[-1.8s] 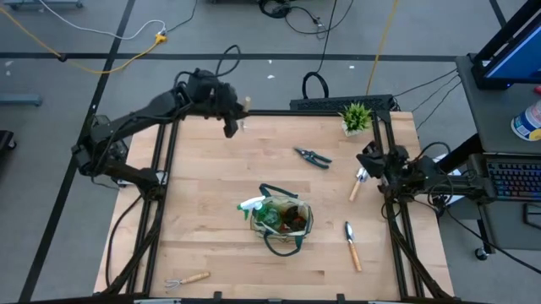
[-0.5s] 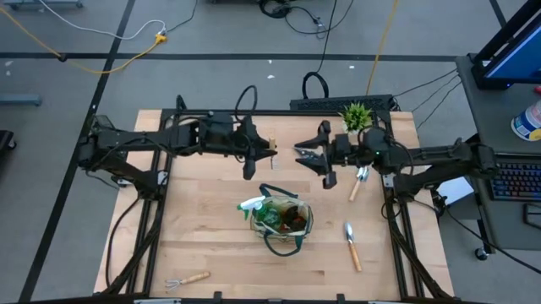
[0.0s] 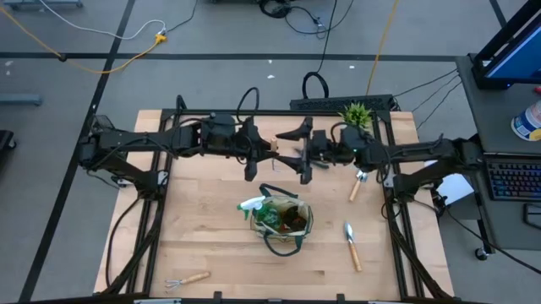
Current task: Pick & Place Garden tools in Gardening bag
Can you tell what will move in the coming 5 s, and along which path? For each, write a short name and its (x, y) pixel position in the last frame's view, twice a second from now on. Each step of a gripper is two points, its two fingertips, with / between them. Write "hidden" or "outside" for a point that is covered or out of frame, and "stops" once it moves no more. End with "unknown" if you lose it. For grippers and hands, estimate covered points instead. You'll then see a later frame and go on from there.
wooden-handled hand rake: (274, 155) (277, 157) (278, 156) (279, 154) (281, 152) (287, 163) (293, 193) (285, 204) (282, 209) stops
robot's left gripper: (278, 148)/(278, 152) (280, 151)/(280, 155) (282, 150)/(283, 154) (283, 151)/(283, 155) (276, 133)/(280, 148) (241, 122)/(249, 137) (226, 147)/(232, 162) (229, 152)/(234, 167) (222, 161)/(225, 175) stops
robot's right gripper: (274, 156)/(276, 137) (269, 151)/(271, 135) (270, 149)/(270, 140) (270, 147)/(270, 143) (270, 142)/(271, 139) (277, 143)/(278, 140) (282, 188)/(281, 185) (269, 200)/(268, 197) (266, 198)/(266, 194) (269, 203)/(269, 200) (272, 203)/(272, 199)

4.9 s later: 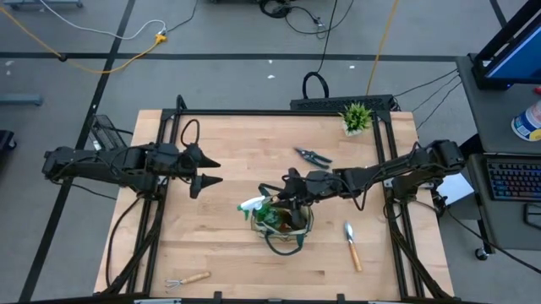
robot's right gripper: (271, 203)/(271, 200) (275, 204)/(275, 201) (276, 208)/(276, 201) (276, 212)/(276, 201) (276, 213)/(276, 201) (277, 214)/(276, 201) (279, 208)/(279, 195) (301, 185)/(305, 172) (333, 173)/(342, 166) (345, 173)/(356, 170) (348, 182)/(355, 173)

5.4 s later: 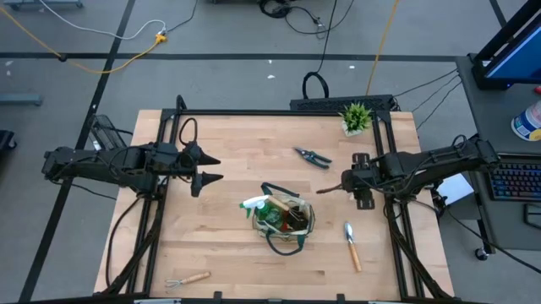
wide wooden-handled trowel: (358, 183) hidden hidden hidden (358, 182) hidden hidden hidden hidden (321, 187) (345, 207)
robot's right gripper: (353, 190)/(352, 177) (357, 194)/(355, 182) (358, 195)/(355, 184) (359, 195)/(356, 184) (361, 196)/(357, 185) (357, 196)/(355, 189) (356, 190)/(355, 187) (349, 174)/(348, 171) (327, 166)/(328, 163) (322, 174)/(321, 171) (351, 199)/(347, 195)

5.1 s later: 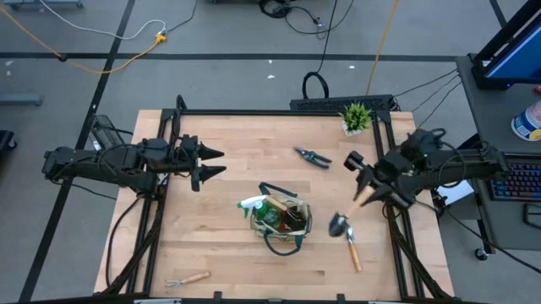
wide wooden-handled trowel: (351, 212) (376, 224) (324, 182) (311, 166) (297, 179) (288, 198) (287, 208) (288, 209) (291, 212) stops
gardening bag with green handles: (281, 217) (281, 217) (281, 217) (281, 217) (281, 217) (281, 217) (281, 217) (283, 218) (288, 219) stops
robot's right gripper: (361, 203)/(357, 200) (393, 216)/(388, 212) (335, 175)/(333, 171) (318, 155)/(318, 153) (300, 172)/(301, 169) (287, 199)/(288, 196) (291, 204)/(292, 201) (297, 208)/(298, 204) (294, 215)/(294, 212) (292, 217)/(293, 212) (288, 220)/(288, 209)

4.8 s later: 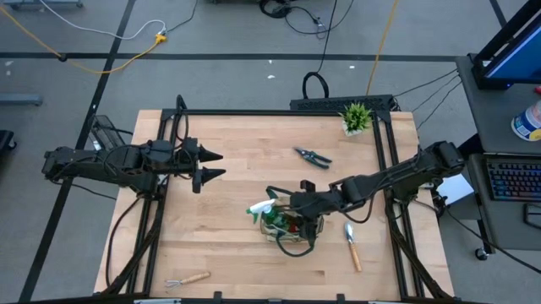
robot's left gripper: (224, 157)/(226, 170) (224, 157)/(226, 170) (224, 168)/(224, 182) (221, 185)/(219, 199) (220, 207)/(216, 222) (212, 242)/(214, 257) (192, 263)/(199, 278) (188, 266)/(194, 282) stops
robot's right gripper: (288, 219)/(289, 210) (284, 212)/(285, 202) (295, 198)/(295, 196) (306, 194)/(306, 194) (323, 192)/(323, 191) (341, 193)/(341, 192) stops

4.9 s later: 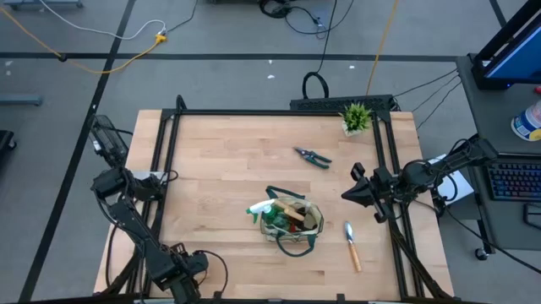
wooden-handled hand rake: (188, 279) (188, 279) (195, 277) (217, 263) (234, 255) (250, 227) (270, 182) (278, 168) stops
robot's left gripper: (186, 266)/(191, 282) (185, 267)/(190, 282) (188, 273)/(189, 277) (216, 258)/(218, 261) (244, 252)/(242, 257) (253, 222)/(252, 227) (271, 174)/(274, 177) (281, 159)/(283, 162) stops
robot's right gripper: (344, 195)/(344, 195) (344, 195)/(344, 195) (344, 195)/(344, 195) (344, 195)/(344, 195) (344, 195)/(344, 195) (344, 195)/(344, 195) (339, 193)/(337, 189) (320, 176)/(318, 164) (288, 164)/(289, 146) (272, 161)/(272, 143) (269, 158)/(269, 148)

